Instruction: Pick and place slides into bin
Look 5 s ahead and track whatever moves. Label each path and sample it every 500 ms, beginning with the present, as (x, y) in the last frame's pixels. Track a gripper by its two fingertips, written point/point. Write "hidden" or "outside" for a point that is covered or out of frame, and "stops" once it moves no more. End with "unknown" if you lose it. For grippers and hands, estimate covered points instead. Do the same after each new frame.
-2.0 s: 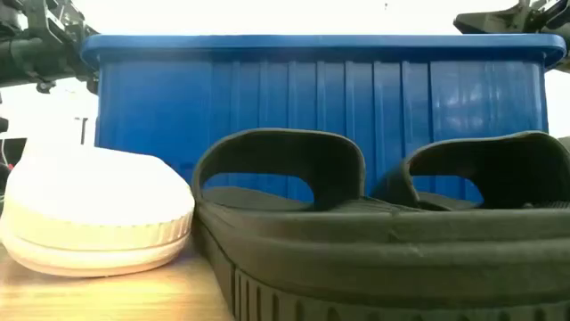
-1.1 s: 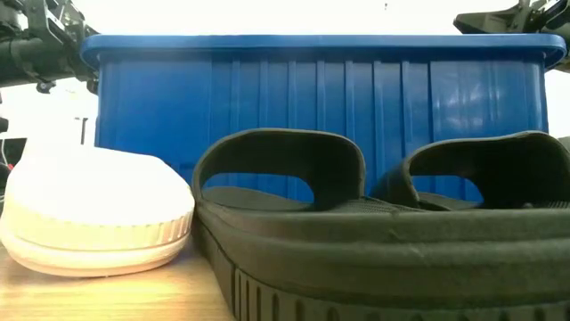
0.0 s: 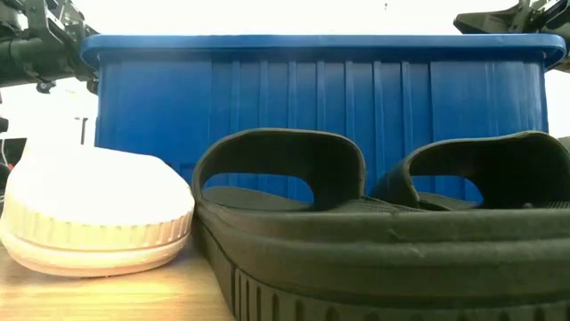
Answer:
left gripper: (120, 46)/(111, 89) (120, 46)/(111, 89) (120, 46)/(111, 89) (120, 46)/(111, 89) (136, 25)/(118, 76) (71, 2)/(83, 41) (84, 1)/(99, 16) outside outside outside outside
right gripper: (454, 21)/(472, 58) (454, 21)/(472, 58) (454, 21)/(472, 58) (454, 21)/(472, 58) (465, 0)/(488, 40) (504, 5)/(487, 33) outside outside outside outside outside

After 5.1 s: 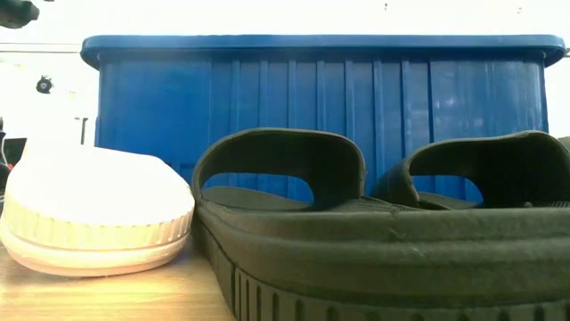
left gripper: outside outside outside outside (167, 0)/(151, 28) (183, 0)/(163, 36) (185, 0)/(163, 36) (187, 0)/(164, 37) (190, 0)/(166, 38) (194, 0)/(168, 40) (195, 0)/(170, 40)

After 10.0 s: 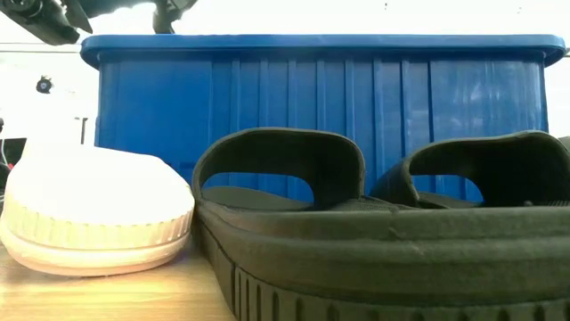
black slide sandal: hidden (358, 2) (359, 10) (363, 17) hidden hidden hidden hidden hidden hidden hidden
left gripper: (197, 0)/(174, 42) (184, 0)/(169, 37) (192, 0)/(174, 40) (195, 0)/(175, 42) (198, 0)/(175, 43) (200, 0)/(175, 45) (202, 0)/(176, 46) (204, 0)/(178, 47) (206, 0)/(179, 48) stops
right gripper: outside outside outside outside outside (374, 76)/(385, 78) (384, 83)/(395, 86) (395, 90)/(405, 94) (401, 95)/(412, 99) (403, 98)/(414, 103) (405, 101)/(415, 106)

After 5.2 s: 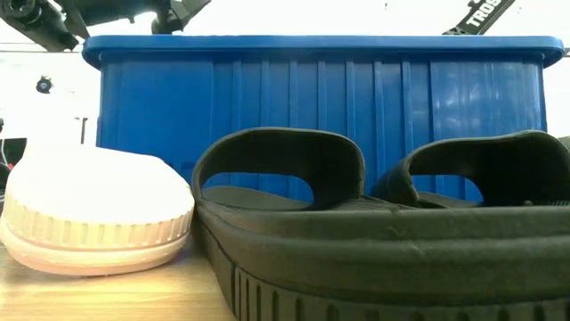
left gripper: (210, 0)/(183, 51) (210, 0)/(183, 51) (210, 0)/(183, 51) (210, 0)/(183, 51) (210, 0)/(183, 51) (210, 0)/(183, 51) (211, 0)/(183, 51) (212, 1)/(184, 52) (211, 7)/(184, 56) (211, 10)/(185, 58) (211, 12)/(185, 60)
right gripper: (405, 103)/(416, 107) (404, 103)/(420, 107) (393, 97)/(420, 103) (381, 87)/(414, 94) (376, 80)/(411, 87) (380, 80)/(415, 87) (379, 71)/(415, 77) (375, 45)/(411, 52) outside outside outside

